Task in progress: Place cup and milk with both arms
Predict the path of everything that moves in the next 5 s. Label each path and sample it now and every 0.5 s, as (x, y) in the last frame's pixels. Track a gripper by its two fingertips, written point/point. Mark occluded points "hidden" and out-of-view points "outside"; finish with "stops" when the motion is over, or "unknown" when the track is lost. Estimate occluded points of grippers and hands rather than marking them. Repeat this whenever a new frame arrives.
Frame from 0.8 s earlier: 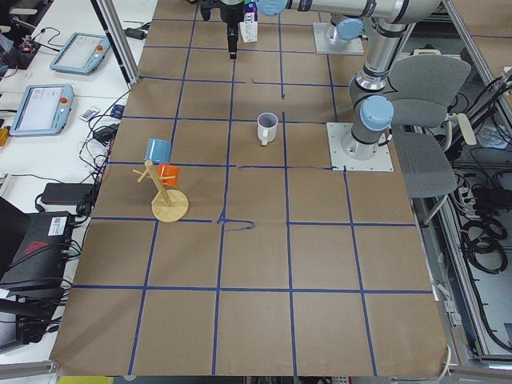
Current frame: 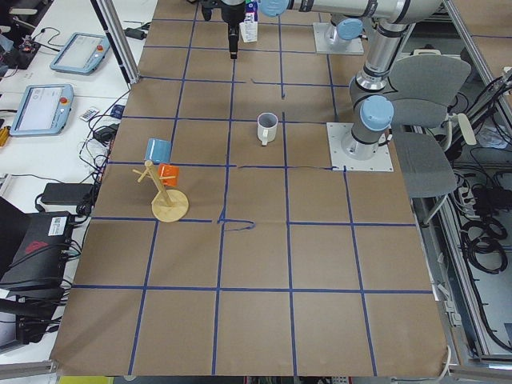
white mug: (267, 128) (267, 128) (267, 128) (267, 128) (267, 128) (266, 129) (265, 129) (264, 130) (264, 110) (263, 90) (263, 72)
left gripper: (234, 59)/(234, 56) (234, 59)/(234, 56) (234, 58)/(234, 55) (237, 71)/(237, 68) (240, 89)/(240, 85) (248, 100)/(247, 96) (255, 111)/(255, 107) (263, 122)/(263, 118) (263, 103)/(263, 99) (263, 82)/(262, 79) (261, 64)/(260, 61)

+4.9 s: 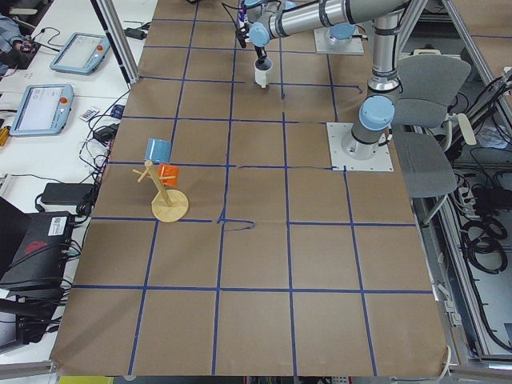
blue and white milk carton: (249, 21) (249, 21) (249, 21) (247, 21) (242, 22) (243, 29) (249, 42) (254, 49) stops
left gripper: (262, 65)/(262, 62) (250, 60)/(251, 57) (238, 55)/(240, 52) (234, 54)/(236, 50) (239, 56)/(240, 52) (240, 59)/(241, 54) (237, 61)/(237, 56) stops
right gripper: outside outside outside outside outside (242, 11)/(242, 8) (249, 24)/(249, 20) (254, 32)/(254, 27) (255, 33)/(255, 27) outside outside

